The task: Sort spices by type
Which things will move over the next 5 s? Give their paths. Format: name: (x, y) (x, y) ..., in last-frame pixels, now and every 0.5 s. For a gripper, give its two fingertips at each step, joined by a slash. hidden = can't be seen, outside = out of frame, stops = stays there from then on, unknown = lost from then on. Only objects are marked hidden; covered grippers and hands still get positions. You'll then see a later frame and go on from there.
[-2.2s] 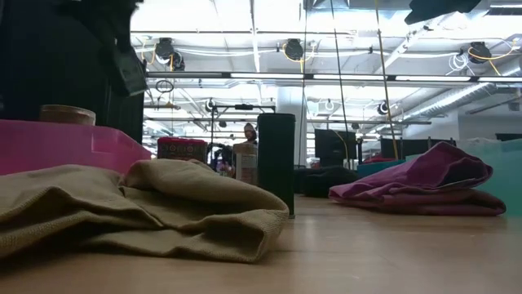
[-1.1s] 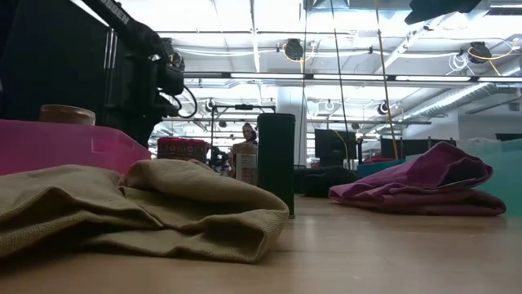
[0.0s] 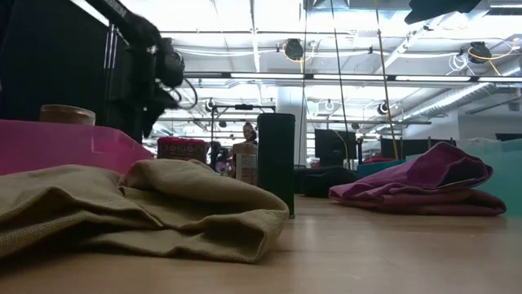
pink plastic bin: (69, 163) (69, 163) (69, 163) (69, 163) (68, 163) (65, 163) (61, 163) stops
spice jar with gold lid: (66, 152) (66, 152) (66, 152) (66, 152) (65, 152) (60, 152) (51, 151) (51, 151) (51, 151) (51, 151) (46, 151)
robot's left gripper: (132, 138)/(145, 139) (147, 58)/(155, 52) outside outside outside outside outside outside (106, 109)/(106, 109) (109, 160)/(109, 160) (92, 164)/(92, 164)
robot's right gripper: (411, 7)/(407, 21) (411, 7)/(407, 20) outside/(402, 11) outside/(402, 11) outside/(401, 12) (398, 4)/(396, 17) (398, 4)/(396, 17) (398, 3)/(396, 17) (395, 0)/(394, 15) stops

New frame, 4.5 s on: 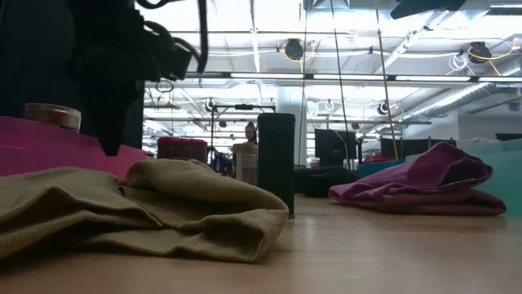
spice jar with gold lid: (51, 151) (46, 151) (41, 152) stops
robot's left gripper: (109, 160)/(109, 160) (92, 164)/(92, 164) (85, 161)/(85, 161) (171, 29)/(171, 29) outside (172, 14)/(172, 14) (169, 22)/(169, 22) stops
robot's right gripper: (395, 0)/(393, 15) (395, 0)/(393, 15) (395, 0)/(393, 15) (369, 22)/(375, 34) (303, 48)/(314, 62) (268, 95)/(283, 100) (259, 130)/(271, 131) (261, 148)/(278, 150) (257, 171)/(274, 172) (261, 173)/(272, 173) (260, 172)/(263, 172)

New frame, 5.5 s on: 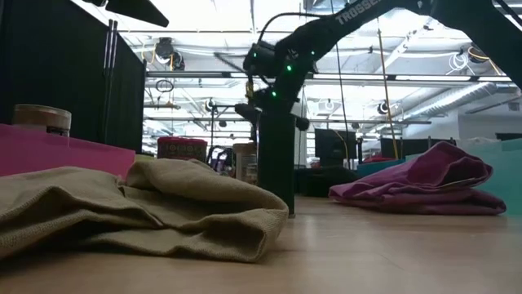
glass jar of orange-brown spice: hidden hidden hidden hidden (288, 110) (384, 90) (496, 102) hidden hidden hidden hidden
robot's right gripper: (256, 152)/(264, 152) (245, 164)/(263, 165) (246, 175)/(258, 176) (249, 164)/(259, 164) (267, 102)/(276, 105) (372, 85)/(382, 92) (499, 98)/(497, 109) (502, 143)/(520, 151) (491, 173)/(514, 179) (485, 164)/(517, 175) (468, 130)/(494, 139)

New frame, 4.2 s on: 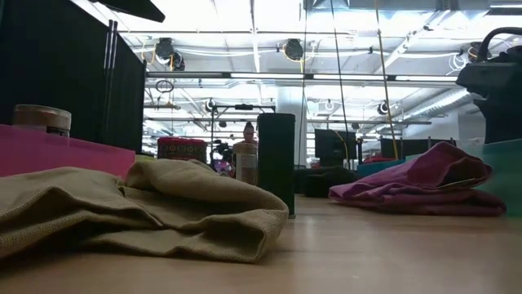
red spice tin: (182, 169) (182, 169) (182, 169) (182, 169) (182, 169) (182, 169) (182, 169) (199, 133) (220, 87) (240, 52) (256, 35)
robot's left gripper: (164, 18)/(164, 18) (164, 18)/(164, 18) (165, 17)/(165, 17) (182, 11)/(182, 9) (192, 94)/(193, 91) (182, 124)/(181, 127) (184, 146)/(180, 154) (188, 155)/(185, 165) (214, 81)/(213, 83) (242, 44)/(240, 41) (256, 21)/(256, 11)
robot's right gripper: (486, 174)/(519, 183) (480, 152)/(510, 162) (435, 95)/(454, 106) (378, 58)/(386, 68) (376, 72)/(381, 80) (370, 73)/(376, 79) (370, 74)/(376, 79) (370, 74)/(376, 79) (351, 63)/(353, 67) (293, 34)/(293, 46) (277, 33)/(278, 47)

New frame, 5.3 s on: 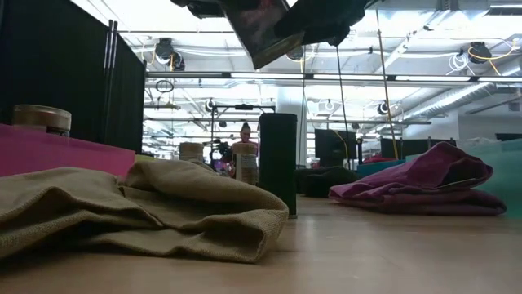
red spice tin: (262, 25) (267, 38) (291, 19) (299, 3) (299, 0) (300, 0) (274, 6) (246, 38) (254, 42) (258, 33) (278, 51)
robot's left gripper: (260, 11)/(261, 0) (260, 9)/outside outside outside outside outside (285, 5)/outside (239, 61)/(243, 57) (251, 60)/(253, 55) (262, 37)/(261, 25) (248, 47)/(250, 42)
robot's right gripper: (277, 36)/(278, 46) (283, 47)/(283, 55) (307, 46)/(306, 53) outside outside outside/(304, 3) (310, 18)/(308, 30) (308, 21)/(307, 35) (266, 13)/(269, 27) (266, 16)/(267, 29) (275, 38)/(279, 48)

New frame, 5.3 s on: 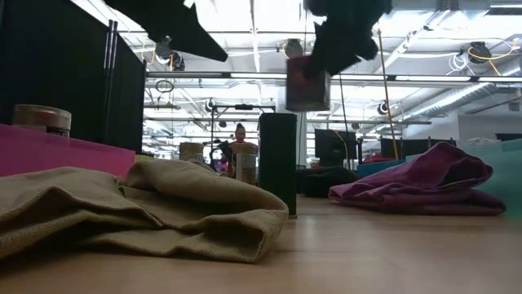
red spice tin: (308, 83) (369, 112) (405, 153) (402, 163) (399, 173) stops
robot's left gripper: (224, 55)/(229, 58) (214, 51)/(219, 56) (212, 42)/(218, 44) (212, 42)/(218, 45) (207, 44)/(202, 45) (186, 6)/(178, 1) (186, 6)/(179, 1) outside outside outside (210, 41)/(219, 32)
robot's right gripper: (306, 76)/(315, 81) (363, 107)/(375, 107) (398, 146)/(414, 146) (395, 160)/(411, 160) (394, 165)/(410, 165) (390, 165)/(411, 164) (373, 126)/(392, 130) (343, 66)/(354, 81) (359, 27)/(357, 54) (368, 18)/(365, 46) (367, 27)/(365, 51)

